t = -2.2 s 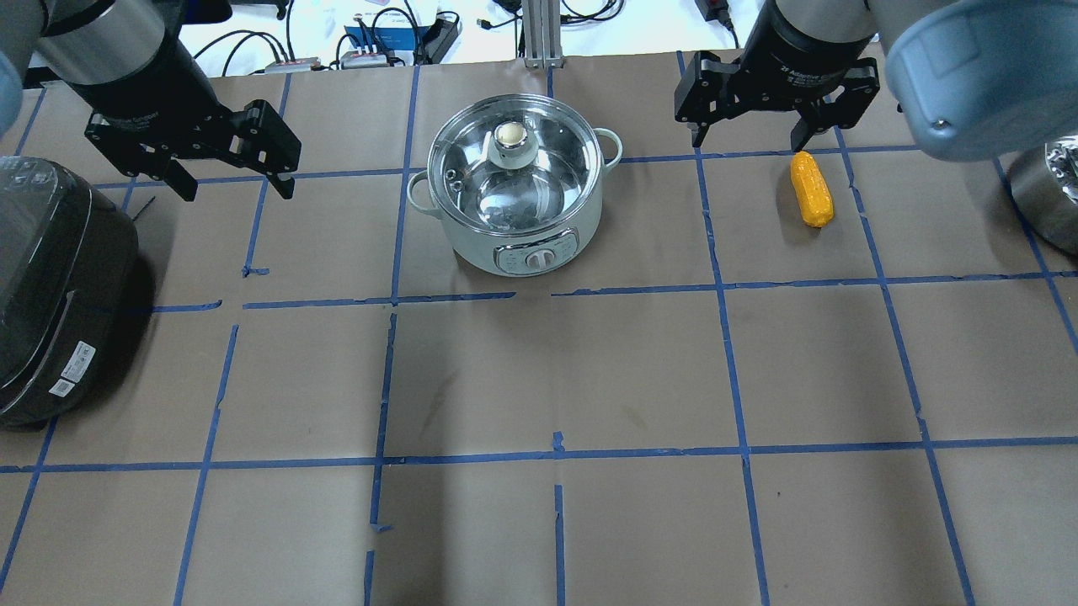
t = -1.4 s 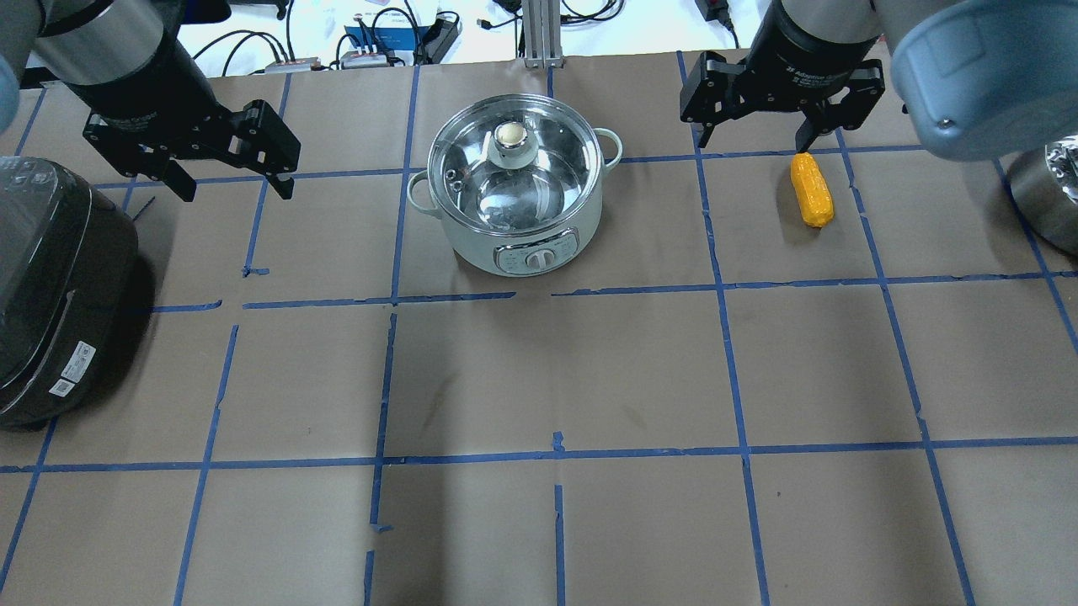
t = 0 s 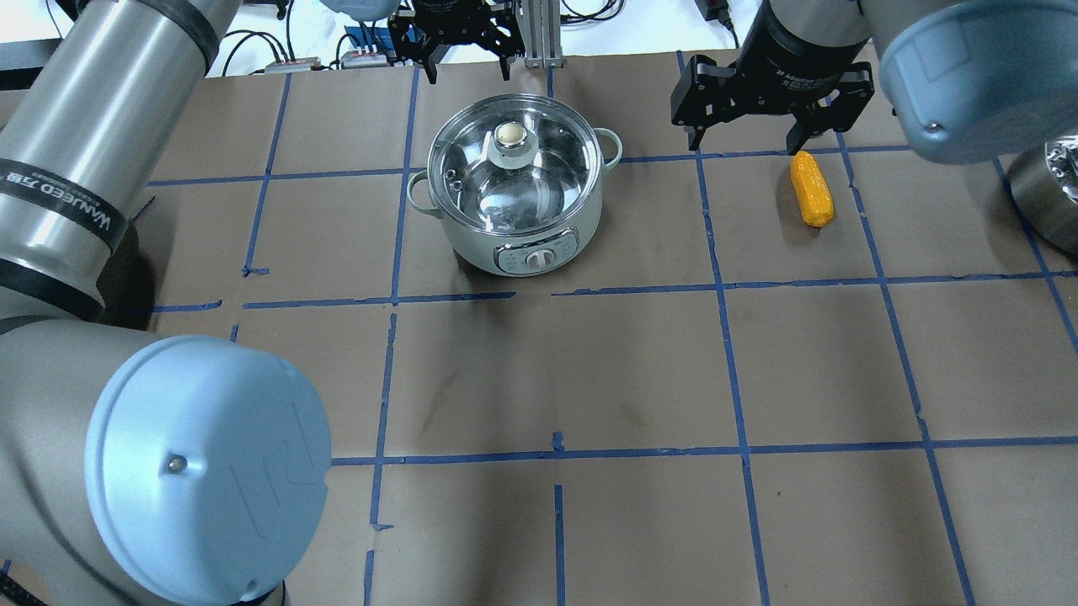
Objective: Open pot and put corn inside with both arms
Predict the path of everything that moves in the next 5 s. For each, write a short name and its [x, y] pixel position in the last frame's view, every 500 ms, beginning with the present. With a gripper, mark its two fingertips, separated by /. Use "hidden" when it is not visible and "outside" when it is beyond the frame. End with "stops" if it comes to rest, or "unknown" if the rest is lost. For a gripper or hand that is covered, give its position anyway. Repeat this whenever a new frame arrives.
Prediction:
glass pot lid: [514, 163] [514, 163] [514, 163] [514, 163] [514, 163] [517, 165] [470, 142] [396, 122] [301, 146] [285, 197] [309, 215]
robot's left gripper: [435, 79]/[502, 75] [457, 100]/[520, 98] [460, 107]/[522, 106] [470, 128]/[533, 126] [479, 133]/[543, 132] [496, 141]/[529, 141] [484, 125]/[520, 124] [371, 89]/[408, 89] [243, 126]/[277, 124] [263, 183]/[292, 179] [284, 197]/[315, 192]
robot's right gripper: [696, 142]/[786, 147] [696, 141]/[786, 146] [696, 141]/[786, 146] [696, 141]/[786, 146] [702, 139]/[792, 143] [707, 135]/[797, 140] [708, 135]/[798, 139] [706, 136]/[796, 139] [708, 136]/[799, 140] [711, 141]/[801, 144] [741, 147]/[824, 152]

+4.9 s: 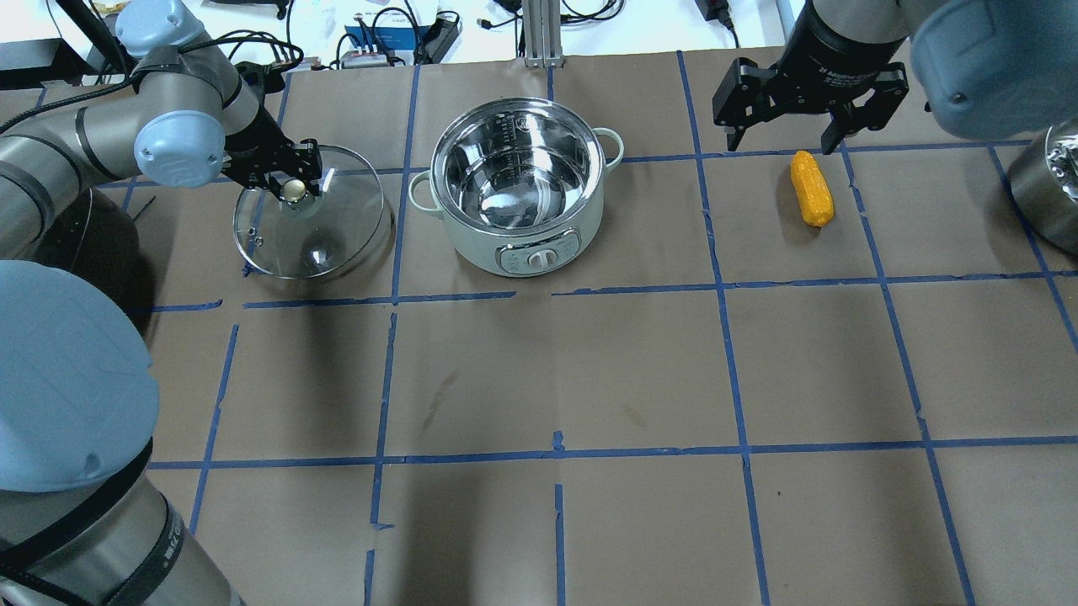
yellow corn cob: [812, 189] [812, 189] [812, 189] [812, 189] [813, 189] [778, 168] [707, 129] [637, 90] [592, 130] [546, 172] [523, 195]
robot's left gripper: [283, 195]/[312, 190] [269, 191]/[324, 183] [224, 167]/[295, 165] [191, 172]/[277, 171] [211, 174]/[296, 172] [199, 180]/[286, 181] stops
robot's right gripper: [735, 144]/[821, 148] [778, 150]/[849, 155] [822, 170]/[880, 169] [812, 185]/[864, 185] [802, 192]/[851, 194] [807, 199]/[838, 200] [783, 129]/[809, 127] [624, 93]/[653, 89] [530, 141]/[556, 136] [512, 189]/[537, 183] [518, 207]/[544, 201]

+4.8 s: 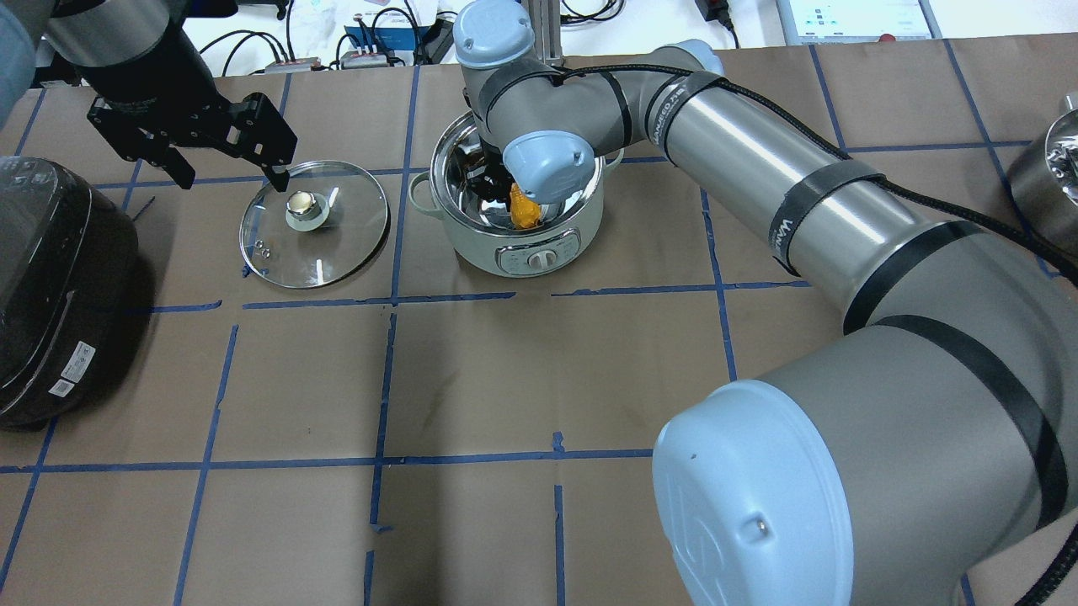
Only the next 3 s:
robot's right gripper: [514, 203]/[539, 197] [512, 191]/[557, 180] [597, 122]/[672, 112] [724, 148]/[812, 139] [740, 173]/[827, 166] [726, 154]/[813, 150] [725, 145]/[812, 143]

